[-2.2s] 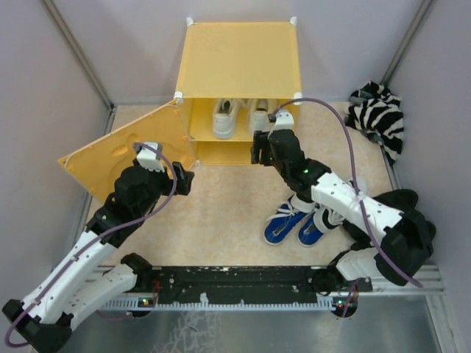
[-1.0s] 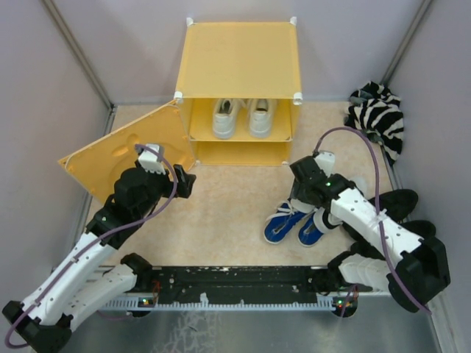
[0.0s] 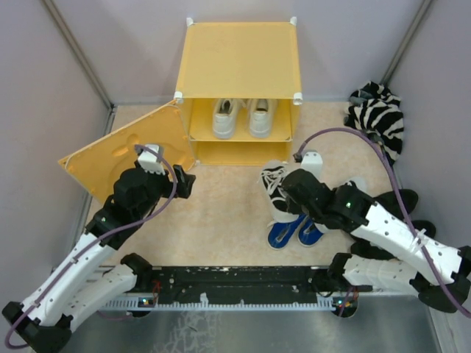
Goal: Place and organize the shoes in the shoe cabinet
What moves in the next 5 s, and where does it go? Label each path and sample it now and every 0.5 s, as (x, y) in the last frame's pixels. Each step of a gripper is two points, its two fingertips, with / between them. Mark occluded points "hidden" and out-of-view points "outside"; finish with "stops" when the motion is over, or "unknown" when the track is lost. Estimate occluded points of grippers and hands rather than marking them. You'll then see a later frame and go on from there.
black sneaker with white laces: (278, 191) (247, 187) (220, 163) (215, 151) (212, 143) stops
robot's right gripper: (290, 198)/(291, 198) (258, 195)/(259, 194) (229, 173)/(230, 172) (222, 160)/(223, 160) (213, 148)/(214, 148) (210, 145)/(213, 145) (207, 147)/(220, 148) (220, 160)/(239, 159) (316, 190)/(335, 198) (332, 207)/(349, 216) (326, 210)/(327, 210)

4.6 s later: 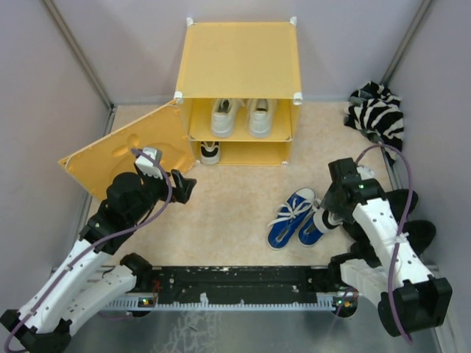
black sneaker with white laces: (341, 204) (341, 204) (312, 201) (258, 208) (232, 210) (231, 210) (231, 210) (231, 209) (236, 199) (243, 174) (239, 157)
robot's right gripper: (329, 209)/(343, 217) (326, 210)/(327, 210) (294, 200)/(295, 200) (242, 221)/(243, 221) (215, 223)/(237, 215) (229, 231)/(250, 224) (228, 225)/(243, 220) (234, 224)/(237, 223) (240, 209)/(241, 209) (241, 185)/(242, 184) (241, 161)/(242, 161)

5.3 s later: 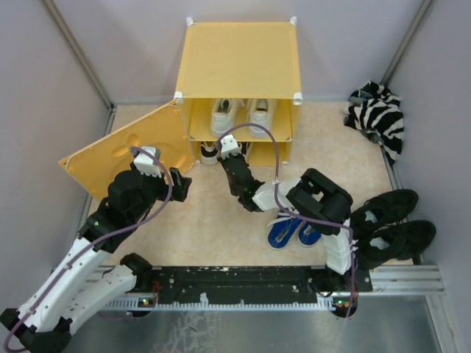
black sneaker with white laces: (237, 149) (235, 143) (234, 140) stops
robot's right gripper: (231, 148)/(232, 148) (228, 142)/(229, 142) (226, 141)/(227, 141) (217, 146)/(232, 137) (217, 147)/(234, 138) (219, 154)/(235, 144) (221, 163)/(237, 151) (232, 186)/(251, 177) (295, 198)/(318, 203) (295, 221)/(313, 227) (303, 226)/(304, 226)

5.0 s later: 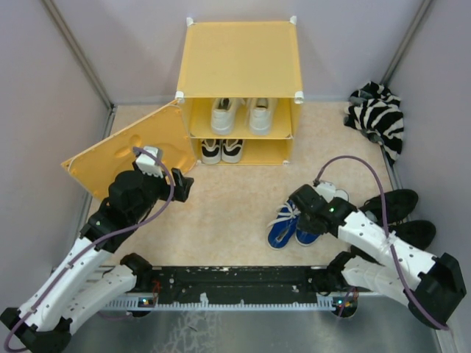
blue sneaker: (291, 218) (289, 219) (288, 219) (288, 219) (283, 218) (242, 221) (249, 212) stops
blue sneaker: (322, 217) (314, 226) (313, 226) (313, 226) (310, 221) (263, 204) (272, 199) (274, 198) (274, 198) (276, 196) (278, 191)
robot's right gripper: (303, 226)/(303, 226) (288, 232)/(298, 235) (282, 230)/(296, 236) (286, 232)/(299, 239) (290, 232)/(291, 232) (256, 227)/(257, 227) (252, 217)/(268, 211) (259, 210)/(278, 206) (268, 225)/(286, 222) (273, 221)/(278, 221) (281, 219)/(282, 218)

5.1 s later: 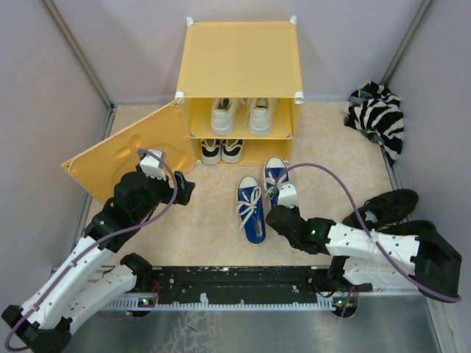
blue sneaker: (279, 190) (273, 172) (266, 151) (270, 142) (273, 139) stops
robot's right gripper: (281, 216)/(282, 216) (278, 197)/(279, 197) (264, 172)/(265, 171) (268, 161)/(269, 160) (273, 153)/(274, 153) (273, 152)/(275, 151) (269, 152)/(281, 150) (269, 152)/(285, 149) (267, 163)/(279, 158) (259, 188)/(268, 181) (272, 179)/(275, 172)

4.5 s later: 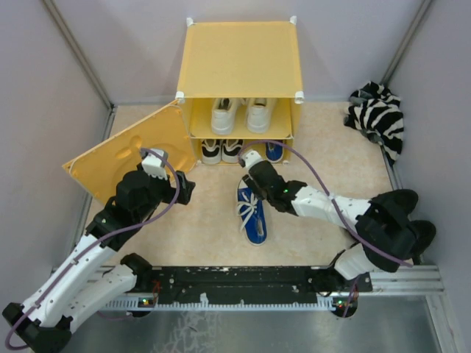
robot's right gripper: (257, 187)/(267, 180) (273, 178)/(276, 171) (274, 164)/(274, 164) (277, 164)/(277, 163) (282, 152)/(283, 151) (284, 150)/(284, 149) (268, 160)/(268, 160) (264, 153)/(264, 152) (265, 148)/(266, 148) (269, 149)/(269, 148) (271, 156)/(271, 156)

